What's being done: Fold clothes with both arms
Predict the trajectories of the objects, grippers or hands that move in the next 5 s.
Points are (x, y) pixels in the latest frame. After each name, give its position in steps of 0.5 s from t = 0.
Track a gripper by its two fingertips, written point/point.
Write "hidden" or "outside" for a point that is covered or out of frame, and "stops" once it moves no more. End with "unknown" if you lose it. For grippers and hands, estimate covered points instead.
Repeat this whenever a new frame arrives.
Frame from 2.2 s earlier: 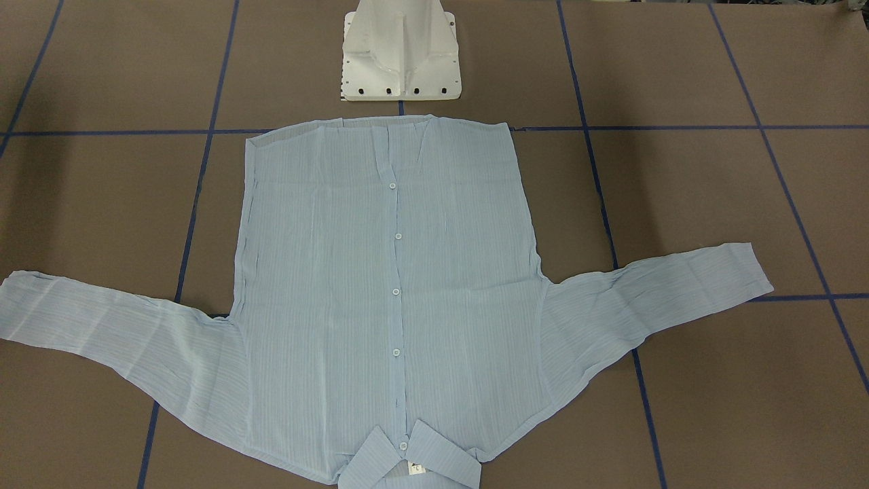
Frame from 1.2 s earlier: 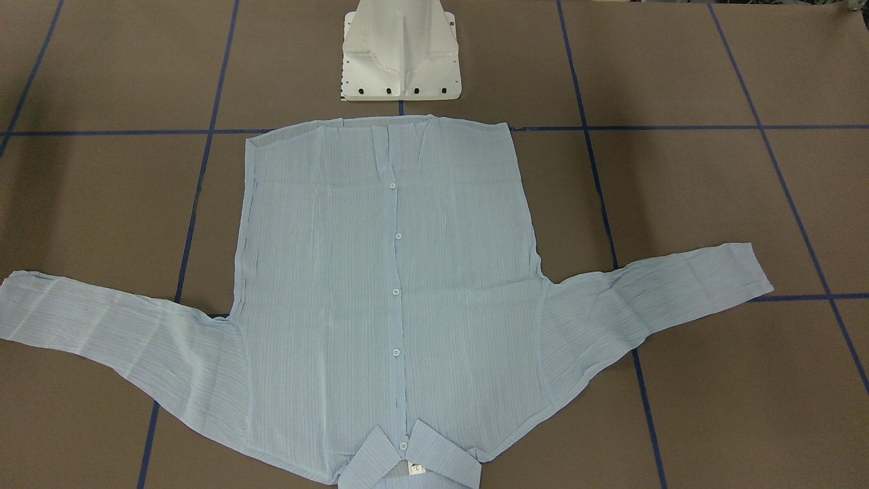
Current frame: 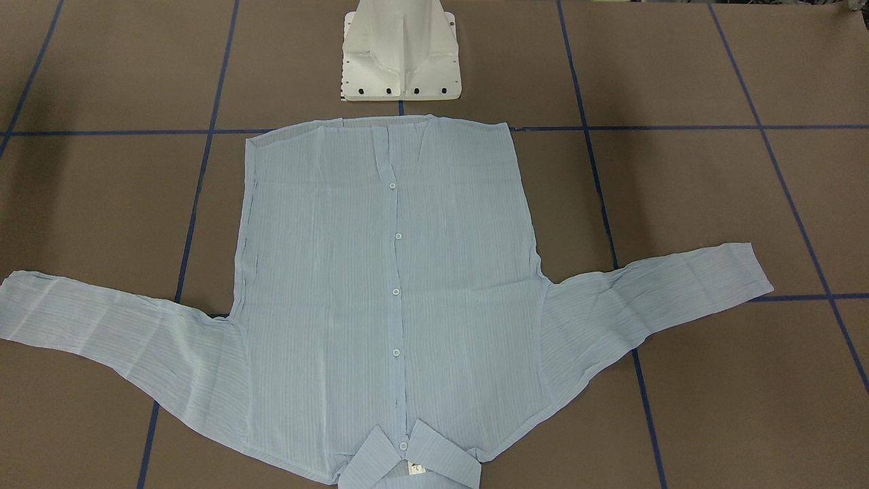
light blue striped shirt: (384, 299) (384, 299) (384, 299) (384, 299) (384, 299) (384, 299) (384, 299) (384, 299) (391, 299) (401, 299) (411, 299)
robot's right gripper: outside outside outside outside outside outside outside outside (11, 310)/(11, 310) (137, 274)/(137, 274) (313, 276)/(313, 276)

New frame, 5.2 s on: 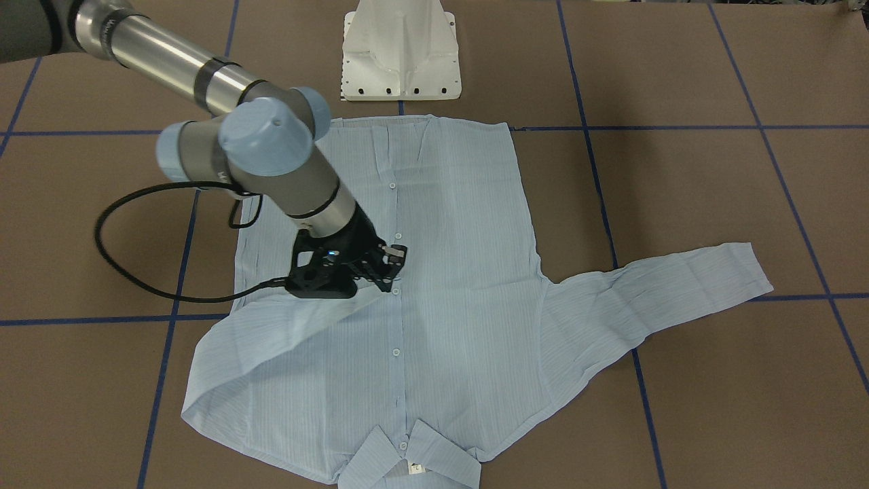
robot's left gripper: outside outside outside outside outside/(834, 269) (817, 290)/(776, 284) (787, 285)/(755, 281) (775, 283)/(752, 280) stops
robot's right gripper: (383, 287)/(383, 287) (473, 294)/(473, 294) (496, 301)/(496, 301) (519, 308)/(490, 307) (479, 308)/(428, 303) (316, 284)/(269, 283) (224, 263)/(178, 266) (216, 260)/(170, 264) (215, 259)/(168, 262) (213, 258)/(166, 262) (208, 257)/(162, 260)

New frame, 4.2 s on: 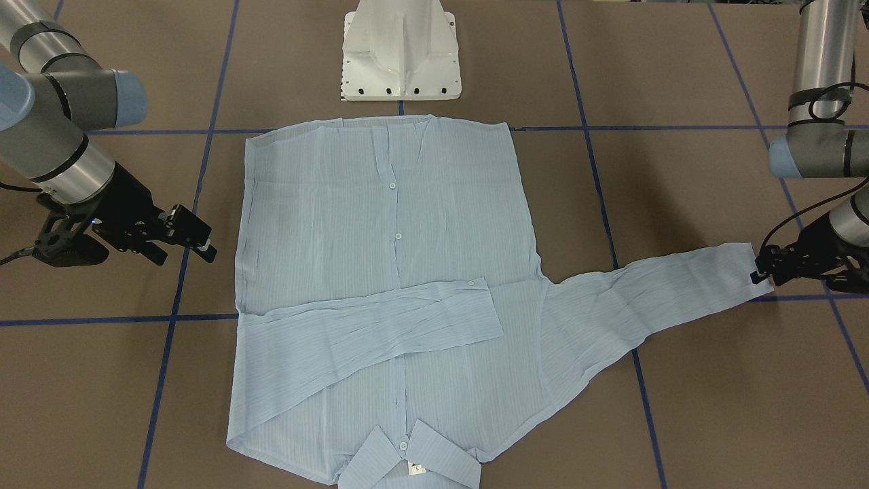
light blue striped shirt: (425, 296) (425, 296) (425, 296) (425, 296) (420, 297) (414, 297) (408, 297) (400, 297) stops
robot's left gripper: (774, 283)/(752, 280) (773, 283)/(752, 280) (769, 282)/(748, 280) (761, 282)/(752, 281) (747, 283)/(747, 283) (670, 272)/(670, 272) (499, 257)/(499, 257) (398, 295)/(398, 295) (359, 314)/(359, 314) (339, 315)/(339, 315) (331, 311)/(310, 318)
robot's right gripper: (213, 258)/(167, 262) (212, 258)/(165, 262) (200, 253)/(154, 256) (194, 251)/(148, 254) (180, 251)/(134, 254) (97, 247)/(48, 253) (47, 245)/outside (41, 250)/outside stops

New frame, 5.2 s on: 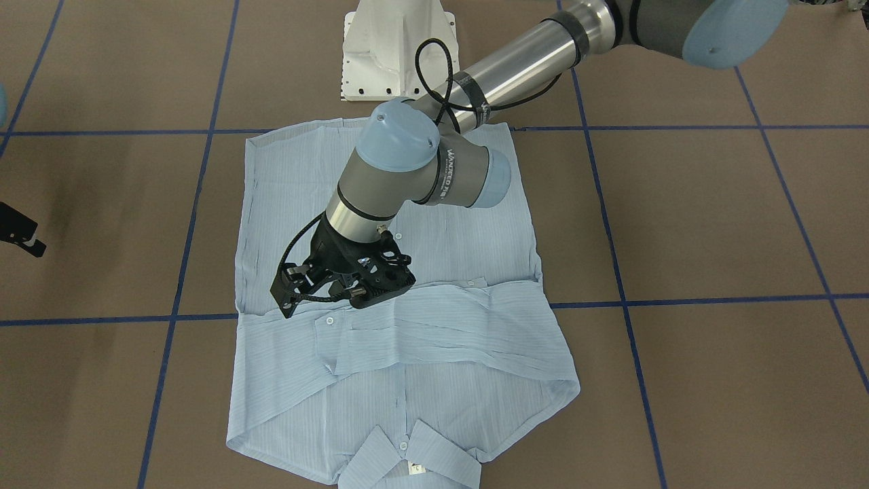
robot's left gripper: (329, 301)/(290, 313) (389, 256)/(350, 261) (497, 220)/(462, 212) (544, 217)/(513, 209) (551, 220)/(519, 212) (554, 223)/(522, 216) (556, 225)/(524, 218) (557, 225)/(524, 219) (558, 226)/(526, 220) (556, 208)/(526, 204) (531, 131)/(506, 131)
robot's right gripper: (41, 254)/outside (125, 235)/(79, 236) (239, 195)/(200, 189) (272, 171)/(236, 162) (270, 160)/(237, 148) (268, 155)/(238, 143) (265, 153)/(238, 142) (263, 151)/(238, 141) (254, 147)/(250, 146) (256, 140)/(256, 140) (250, 125)/(249, 125)

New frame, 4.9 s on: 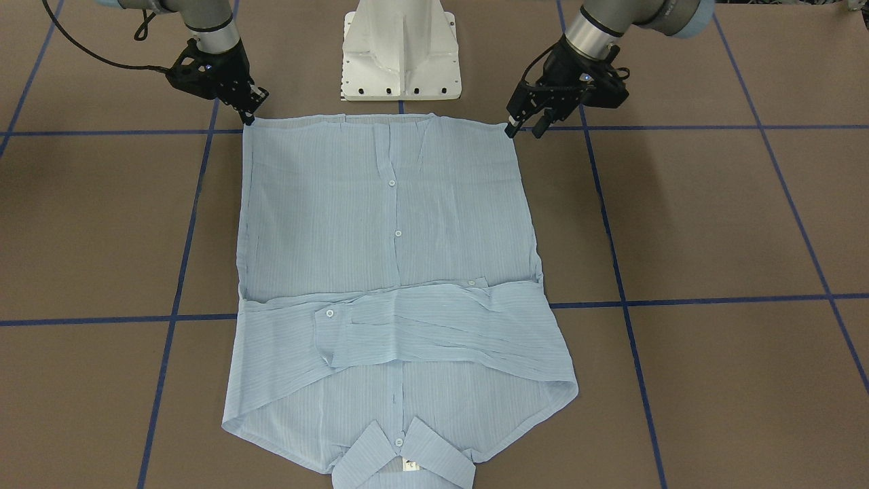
light blue striped shirt: (394, 293) (394, 293) (394, 293) (394, 293) (394, 293) (393, 291) (392, 294) (392, 304) (391, 314) (392, 331) (394, 351)
robot's left gripper: (534, 141)/(509, 140) (519, 109)/(495, 113) (515, 118)/(493, 124) (513, 125)/(493, 130) (505, 130)/(498, 132) (498, 122)/(497, 122) (498, 118)/(498, 118) (524, 159)/(524, 159) (552, 195)/(552, 195) (570, 267)/(570, 267) (566, 312)/(566, 312)
robot's right gripper: (250, 126)/(250, 126) (249, 124)/(249, 124) (249, 124)/(249, 124) (249, 124)/(249, 124) (249, 124)/(249, 124) (253, 118)/(253, 117) (260, 102)/(260, 102) (228, 129)/(228, 129) (193, 168)/(193, 168) (204, 253)/(204, 253) (208, 320)/(208, 320)

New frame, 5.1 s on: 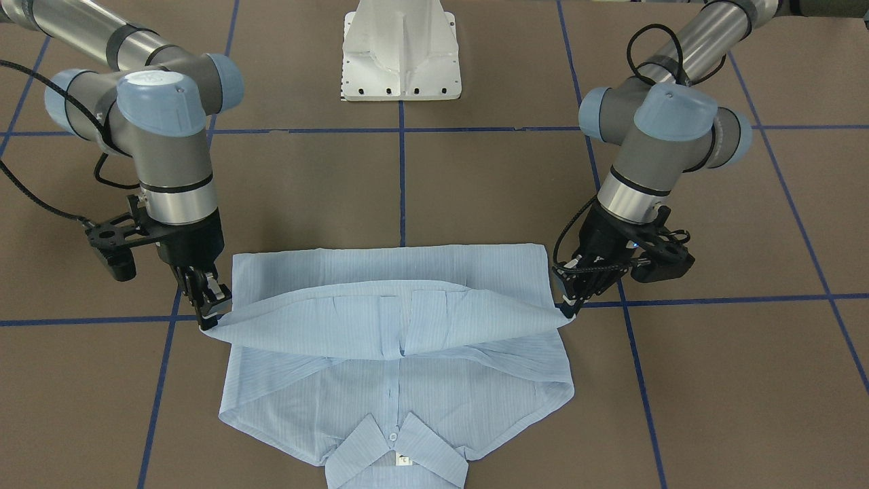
robot's left gripper: (567, 315)/(566, 315) (565, 341)/(564, 341) (565, 359)/(564, 359) (562, 369)/(562, 369) (568, 373)/(568, 373) (574, 373)/(565, 375) (582, 375)/(570, 378) stops
robot's right gripper: (209, 326)/(209, 326) (222, 357)/(222, 357) (226, 371)/(226, 370) (231, 388)/(231, 387) (225, 393)/(225, 393) (232, 398)/(228, 393) (233, 377)/(215, 357) (238, 306)/(219, 288) (248, 279)/(230, 262) (246, 271)/(229, 255) (243, 261)/(242, 261)

